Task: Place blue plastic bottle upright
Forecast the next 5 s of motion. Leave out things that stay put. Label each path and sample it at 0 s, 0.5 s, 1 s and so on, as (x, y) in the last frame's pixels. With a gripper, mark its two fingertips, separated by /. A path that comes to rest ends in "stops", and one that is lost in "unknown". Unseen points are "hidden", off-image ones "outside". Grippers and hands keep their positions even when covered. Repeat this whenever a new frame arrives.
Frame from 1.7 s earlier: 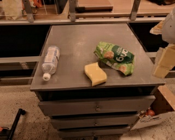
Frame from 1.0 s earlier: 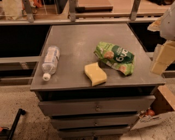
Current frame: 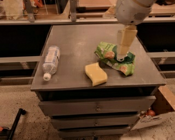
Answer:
robot gripper with tan fingers: (103, 16)/(120, 58) (93, 23)/(113, 64) (86, 25)/(107, 64) (78, 25)/(101, 61) (64, 27)/(92, 57) (51, 30)/(85, 55) (40, 40)/(78, 57) (32, 49)/(73, 59) (30, 54)/(71, 61) (30, 60)/(70, 62) (34, 63)/(67, 65)

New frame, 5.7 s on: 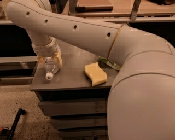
clear plastic bottle with white cap: (52, 62) (55, 53) (57, 44) (58, 37) (56, 33) (55, 32) (54, 32) (53, 34) (48, 36) (43, 38) (39, 44)
robot gripper with tan fingers: (42, 66)/(60, 67) (44, 56)/(60, 59) (46, 45)/(60, 52) (47, 36)/(59, 45) (45, 28)/(56, 41) (45, 27)/(54, 40) (45, 26)/(54, 40) (45, 28)/(52, 42) (42, 27)/(46, 44) (39, 28)/(41, 44) (35, 34)/(35, 50)

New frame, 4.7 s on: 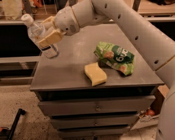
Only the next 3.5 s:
clear plastic bottle with white cap: (42, 39) (37, 47) (33, 57) (33, 61) (34, 63) (35, 63) (37, 64) (37, 64)
robot gripper with tan fingers: (38, 28)/(39, 45) (34, 37)/(33, 52) (30, 46)/(28, 61) (30, 51)/(27, 65) (32, 53)/(28, 67) (33, 53)/(30, 67) (35, 54)/(31, 68) (35, 54)/(32, 68)

